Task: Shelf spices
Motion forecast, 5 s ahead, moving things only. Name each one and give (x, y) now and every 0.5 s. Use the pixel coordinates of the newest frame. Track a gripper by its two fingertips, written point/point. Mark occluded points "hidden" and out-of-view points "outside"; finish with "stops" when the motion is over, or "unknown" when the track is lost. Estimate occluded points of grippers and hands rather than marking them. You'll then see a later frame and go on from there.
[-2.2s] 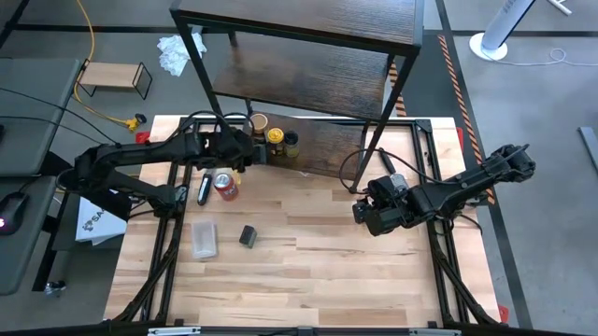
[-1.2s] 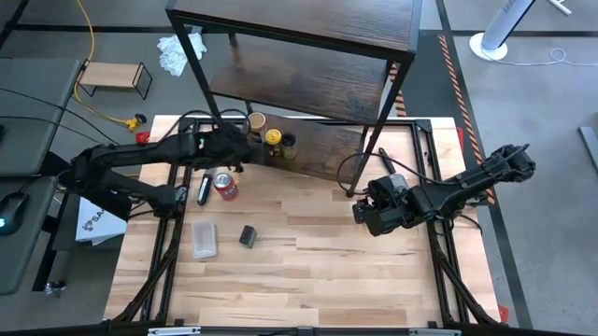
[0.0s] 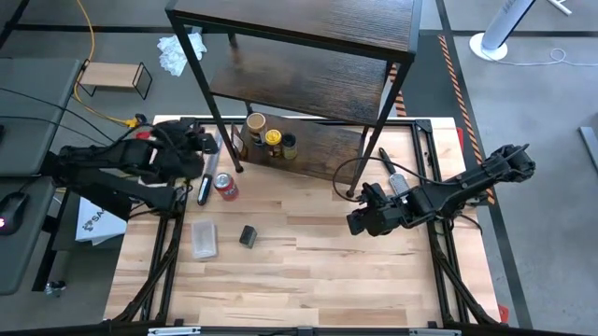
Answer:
dark green spice tin: (248, 236) (248, 236) (248, 236) (248, 236) (248, 236) (248, 236) (248, 236) hidden hidden (302, 219) (313, 215)
dark wooden shelf unit: (300, 81) (310, 84) (319, 87) (325, 89) stops
tan-lidded spice canister: (257, 129) (264, 134) (271, 139) (275, 142) stops
yellow-lidded spice jar: (274, 143) (282, 147) (290, 151) (294, 154) stops
black-lidded spice jar: (289, 146) (297, 149) (305, 152) (309, 154) stops
robot's left gripper: (203, 129)/(203, 129) (209, 115)/(209, 115) (233, 125)/(233, 125) (221, 149)/(221, 149) (243, 231)/(243, 231) (244, 235)/(249, 240) (239, 235)/(253, 242) (240, 236)/(256, 243) (268, 225)/(273, 229) (300, 211)/(301, 218) (307, 208)/(308, 215)
robot's right gripper: (347, 217)/(358, 212) (345, 218)/(356, 212) (343, 222)/(352, 215) (345, 231)/(354, 224) (346, 231)/(355, 223) (349, 227)/(358, 218) (359, 225)/(368, 216) (360, 226)/(369, 216) (361, 225)/(367, 216) (335, 233)/(337, 222) (321, 221)/(323, 204)

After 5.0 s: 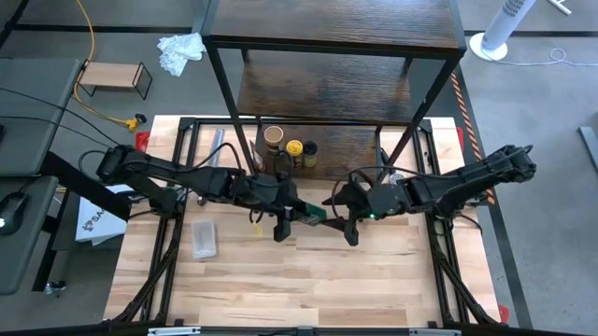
dark green spice tin: (313, 215) (315, 215) (323, 214) (340, 209) (337, 183) (332, 165) (331, 169) stops
robot's left gripper: (307, 208)/(308, 215) (312, 208)/(312, 215) (314, 210)/(315, 219) (280, 208)/(282, 223) (246, 208)/(249, 217) (241, 211)/(243, 221) (240, 213)/(242, 223) (238, 210)/(238, 219) (236, 199)/(237, 207) (257, 202)/(260, 209) (265, 204)/(264, 205)
robot's right gripper: (321, 221)/(323, 204) (316, 229)/(317, 211) (317, 224)/(317, 217) (333, 223)/(336, 217) (336, 178)/(342, 176) (328, 162)/(334, 161) (323, 165)/(337, 163) (318, 171)/(334, 166) (333, 181)/(348, 172) (361, 199)/(371, 188) (363, 197)/(372, 190)

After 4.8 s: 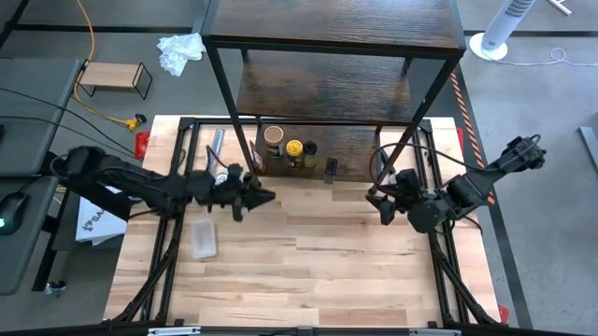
robot's left gripper: (275, 198)/(275, 201) (248, 209)/(248, 209) (244, 212)/(244, 212) (246, 209)/(246, 209) (246, 209)/(246, 209) (246, 209)/(246, 209) (246, 210)/(246, 210) (234, 205)/(234, 205) stops
robot's right gripper: (367, 195)/(376, 186) (367, 189)/(368, 188) (358, 194)/(358, 194) (356, 199)/(356, 199) (360, 211)/(360, 211) (364, 189)/(364, 189) (365, 186)/(365, 186) (375, 173)/(375, 173) (382, 171)/(382, 171) (381, 177)/(381, 177) (380, 178)/(380, 178)

